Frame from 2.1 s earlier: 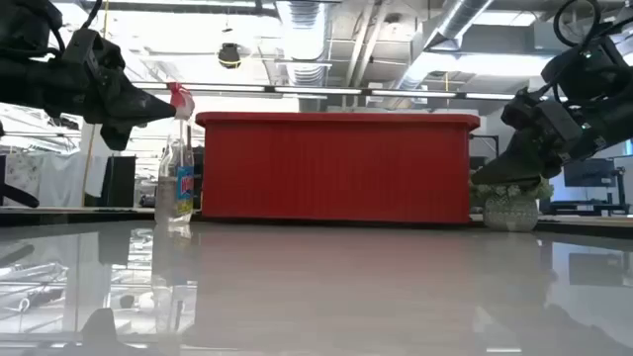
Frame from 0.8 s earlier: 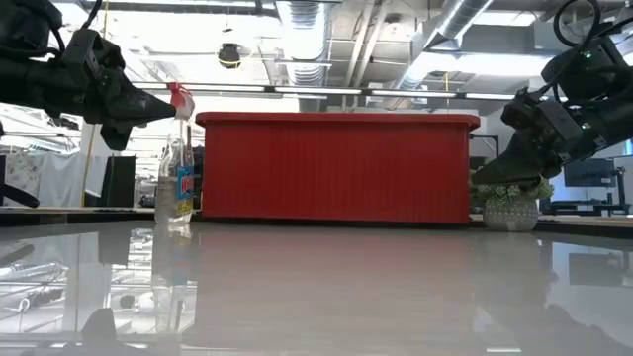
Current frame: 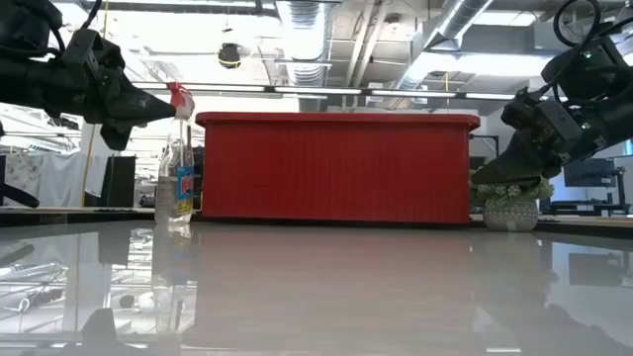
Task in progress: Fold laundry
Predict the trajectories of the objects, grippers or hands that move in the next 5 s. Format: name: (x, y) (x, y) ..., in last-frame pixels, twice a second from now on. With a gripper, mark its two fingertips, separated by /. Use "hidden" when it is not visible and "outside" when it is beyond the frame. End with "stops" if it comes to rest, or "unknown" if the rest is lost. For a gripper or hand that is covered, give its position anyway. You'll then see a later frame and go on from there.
light blue jeans: hidden hidden hidden hidden hidden hidden hidden hidden hidden (292, 138) (300, 95)
robot's left gripper: (174, 110)/(174, 110) (174, 111)/(174, 111) (172, 101)/(172, 101) (156, 80)/(156, 80) (165, 79)/(165, 78) (194, 46)/(192, 36) (221, 50)/(218, 38) (225, 69)/(221, 58) (221, 81)/(218, 70) (210, 85)/(207, 74) (212, 88)/(211, 78)
robot's right gripper: (470, 182)/(470, 184) (470, 182)/(470, 184) (451, 115)/(450, 118) (430, 26)/(430, 29) outside outside (269, 59)/(273, 62) (281, 113)/(294, 118) (276, 142)/(290, 148) (289, 95)/(290, 95) outside

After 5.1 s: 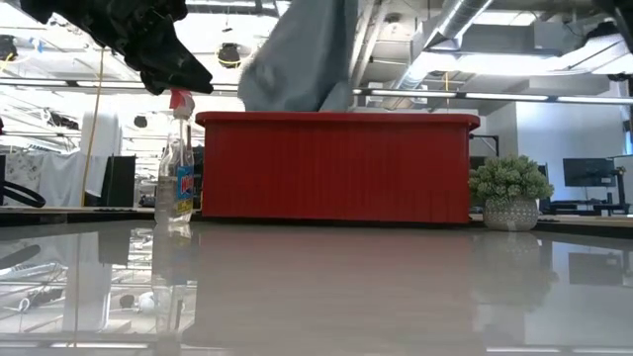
light blue jeans: (302, 84) (351, 52) (369, 51) (412, 98) (477, 147) (425, 146) (398, 166) (372, 185) (357, 184) (350, 170) (343, 156)
robot's left gripper: (212, 88)/(211, 78) (212, 88)/(210, 78) (211, 88)/(211, 77) (212, 90)/(213, 80) (212, 90)/(213, 80) (194, 108)/(194, 96) (182, 119)/(180, 110) (200, 105)/(191, 96) (196, 118)/(174, 105) (221, 84)/(204, 66) (256, 23)/(241, 12)
robot's right gripper: outside outside outside outside outside outside/(340, 1) (346, 46)/(351, 69) outside/(414, 40) (442, 97)/(424, 119) (459, 221)/(453, 216) (381, 5)/(381, 6)

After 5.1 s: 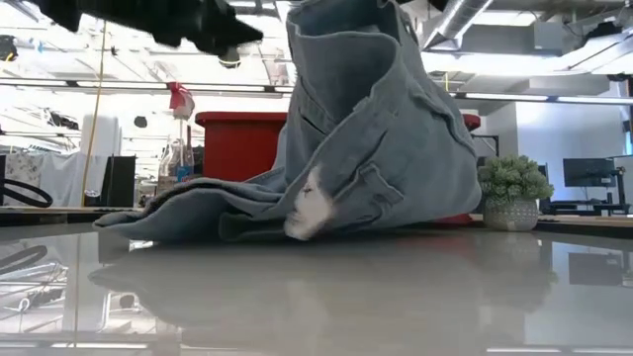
light blue jeans: (341, 153) (338, 152) (334, 151) (312, 145) (219, 115) (200, 120) (239, 162) (223, 168) stops
robot's left gripper: (260, 41)/(243, 33) (297, 60)/(279, 73) (307, 110)/(283, 128) (307, 5)/(306, 5) outside outside outside outside (220, 8)/(220, 8) stops
robot's right gripper: (380, 3)/(380, 4) (365, 19)/(365, 19) outside outside outside outside outside/(268, 12) (182, 119)/(206, 128) (194, 178)/(209, 167) (211, 224)/(219, 218) (266, 125)/(266, 125)

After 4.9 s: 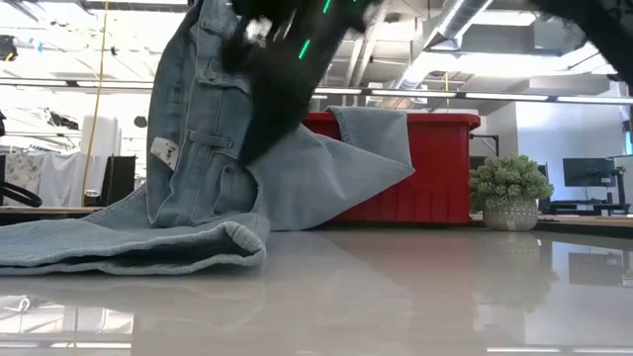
light blue jeans: (223, 166) (223, 166) (224, 166) (226, 166) (233, 160) (253, 144) (272, 129) (291, 166) (302, 188) (298, 188) (297, 189)
robot's left gripper: (217, 12)/(217, 12) (222, 11)/(222, 11) (222, 12)/(222, 12) (222, 12)/(222, 12) (222, 11)/(222, 11) (223, 10)/(223, 10) outside (252, 75)/(252, 75) (242, 83)/(242, 83) (221, 86)/(221, 86) (209, 95)/(209, 95)
robot's right gripper: (245, 152)/(245, 152) (242, 175)/(247, 169) (242, 224)/(246, 208) (254, 203)/(254, 190) (254, 222)/(250, 210) (265, 191)/(265, 191) outside/(503, 0) outside/(624, 86) outside/(562, 183) outside/(555, 226) outside/(563, 178)

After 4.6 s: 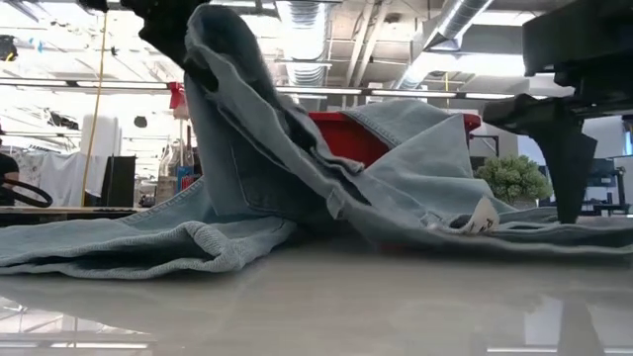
light blue jeans: (297, 188) (297, 190) (292, 194) (278, 155) (250, 126) (215, 117) (331, 47) (213, 84) (277, 104) (241, 112) (209, 121)
robot's left gripper: (215, 91)/(215, 91) (210, 95)/(210, 95) (198, 116)/(198, 116) (220, 74)/(220, 74) outside outside outside outside outside outside outside
robot's right gripper: outside/(568, 229) outside/(558, 198) outside/(586, 279) (554, 17)/(543, 24) outside outside outside outside outside outside outside

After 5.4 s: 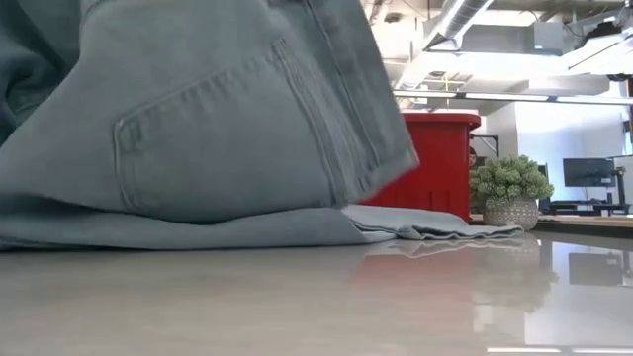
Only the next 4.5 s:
light blue jeans: (198, 129) (205, 130) (206, 131) (206, 131) (208, 131) (211, 131) (214, 131) (214, 131) (201, 132) (192, 131)
robot's right gripper: outside outside outside outside outside outside outside outside outside (385, 108)/(383, 127)

